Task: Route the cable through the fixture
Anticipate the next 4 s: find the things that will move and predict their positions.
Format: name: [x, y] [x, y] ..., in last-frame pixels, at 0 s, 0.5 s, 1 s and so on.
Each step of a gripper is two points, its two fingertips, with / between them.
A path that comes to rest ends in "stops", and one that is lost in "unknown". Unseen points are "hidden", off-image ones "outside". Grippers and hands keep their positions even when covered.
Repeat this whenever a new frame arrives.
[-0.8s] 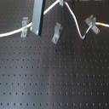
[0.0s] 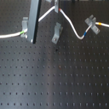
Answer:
white cable with colored bands: [59, 20] [57, 21] [56, 22] [55, 24] [55, 25] [55, 25] [54, 25] stops
robot gripper: [57, 12]/[56, 9] [54, 15]/[54, 12] [53, 18]/[52, 15] [53, 21]/[52, 18] [53, 23]/[53, 19] [53, 24]/[52, 20] [52, 24]/[52, 21] [51, 24]/[51, 21] [50, 25]/[50, 21]

